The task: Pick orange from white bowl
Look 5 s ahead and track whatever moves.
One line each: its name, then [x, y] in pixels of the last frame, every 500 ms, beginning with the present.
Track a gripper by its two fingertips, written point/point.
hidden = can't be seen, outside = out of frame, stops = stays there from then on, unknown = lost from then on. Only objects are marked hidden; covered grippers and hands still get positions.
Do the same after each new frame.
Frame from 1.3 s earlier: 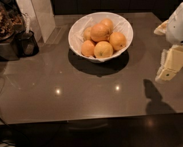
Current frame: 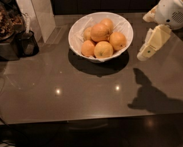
robot gripper: [141, 58]/[144, 18] [129, 52]/[134, 16] [116, 47]/[124, 14] [108, 42]/[117, 12] [106, 40]/[115, 13] [104, 38]/[112, 14] [101, 38]/[110, 15] [98, 35]/[105, 19] [96, 34]/[102, 22] [94, 37]/[100, 24] [94, 39]/[99, 25]

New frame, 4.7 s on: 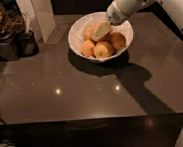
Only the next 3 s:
large orange: [100, 33] [100, 33] [100, 33] [101, 31] [104, 28] [117, 24] [136, 20]
robot gripper: [94, 38]/[100, 24] [94, 39]/[99, 25] [94, 39]/[99, 25] [95, 38]/[100, 24] [99, 33]/[104, 20] [115, 28]/[117, 15] [136, 25]/[137, 10]

